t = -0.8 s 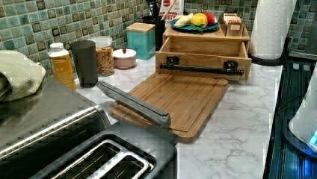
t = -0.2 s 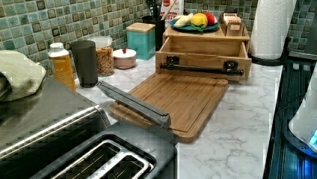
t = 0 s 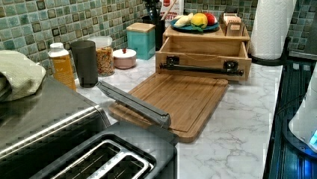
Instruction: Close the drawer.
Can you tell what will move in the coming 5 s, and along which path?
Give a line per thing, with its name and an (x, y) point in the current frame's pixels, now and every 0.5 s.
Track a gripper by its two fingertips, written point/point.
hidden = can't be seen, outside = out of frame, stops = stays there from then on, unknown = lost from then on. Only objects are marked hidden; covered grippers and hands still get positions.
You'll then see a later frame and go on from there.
wooden drawer with black handle: (203, 58) (203, 58) (203, 58) (203, 58) (203, 58) (203, 58) (203, 58) (203, 57) (204, 53) (205, 50) (205, 49)
robot gripper: (157, 21)/(156, 19) (159, 34)/(158, 32) (166, 45)/(165, 43) (175, 60)/(173, 58) (191, 73)/(189, 71) (195, 80)/(195, 78) (198, 77)/(198, 75) (199, 74)/(198, 72) (200, 65)/(199, 63) (201, 57)/(200, 56) (201, 56)/(201, 54)

